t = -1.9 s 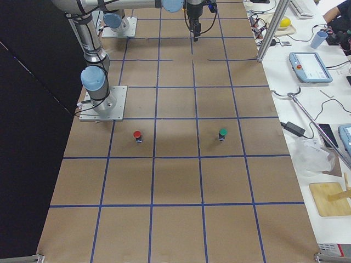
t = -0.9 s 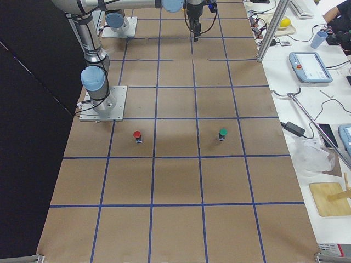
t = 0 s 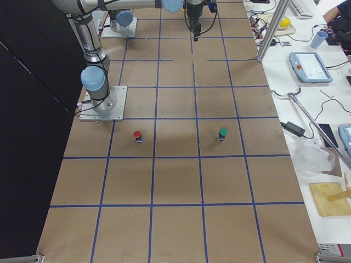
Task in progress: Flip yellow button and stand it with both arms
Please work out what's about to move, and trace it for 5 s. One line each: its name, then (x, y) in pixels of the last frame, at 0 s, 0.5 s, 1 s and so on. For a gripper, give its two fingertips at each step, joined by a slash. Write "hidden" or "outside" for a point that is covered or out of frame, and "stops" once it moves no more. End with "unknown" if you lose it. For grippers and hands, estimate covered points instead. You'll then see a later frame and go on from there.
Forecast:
robot's left gripper: outside outside outside outside/(181, 2) outside/(181, 4) (186, 1)/(183, 3) outside/(185, 1) (192, 5)/(190, 7) (196, 15)/(194, 15) (194, 10)/(193, 8) (190, 3)/outside

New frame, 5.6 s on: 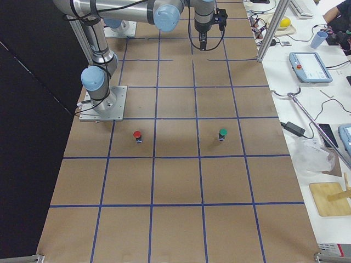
robot's right gripper: (201, 34)/(202, 49) (200, 28)/(195, 47) (194, 10)/(184, 28) (196, 0)/(188, 19) outside/(190, 14) outside/(190, 11) outside/(189, 7) outside/(192, 4) outside/(187, 8) outside/(185, 4) outside/(185, 2)

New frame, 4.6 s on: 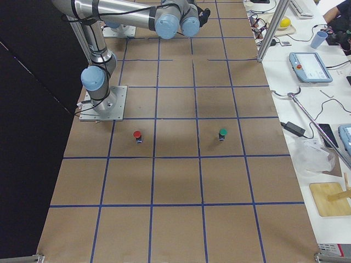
yellow push button: hidden hidden hidden hidden hidden (174, 70) (177, 88) (181, 110) (183, 128) (180, 130) (178, 131)
robot's left gripper: outside outside outside outside outside (195, 3)/outside (191, 5)/(196, 2) (186, 1)/(189, 5) outside outside outside
robot's right gripper: outside/(185, 4) outside/(186, 1) outside/(186, 1) outside/(184, 3) (176, 23)/(175, 30) (175, 56)/(177, 63) (177, 92)/(182, 98) (184, 117)/(190, 120) (181, 126)/(188, 129) (177, 128)/(184, 131) (176, 129)/(182, 132)

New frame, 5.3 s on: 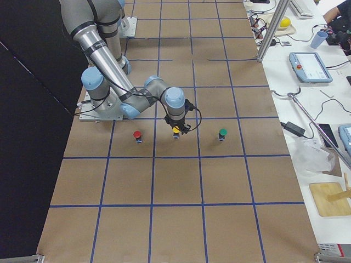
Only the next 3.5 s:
robot's right gripper: (174, 129)/(183, 133) (173, 124)/(185, 133) (184, 107)/(195, 119) (192, 75)/(199, 89) (190, 45)/(192, 57) (188, 34)/(188, 45) (187, 34)/(188, 44) (193, 33)/(194, 43)

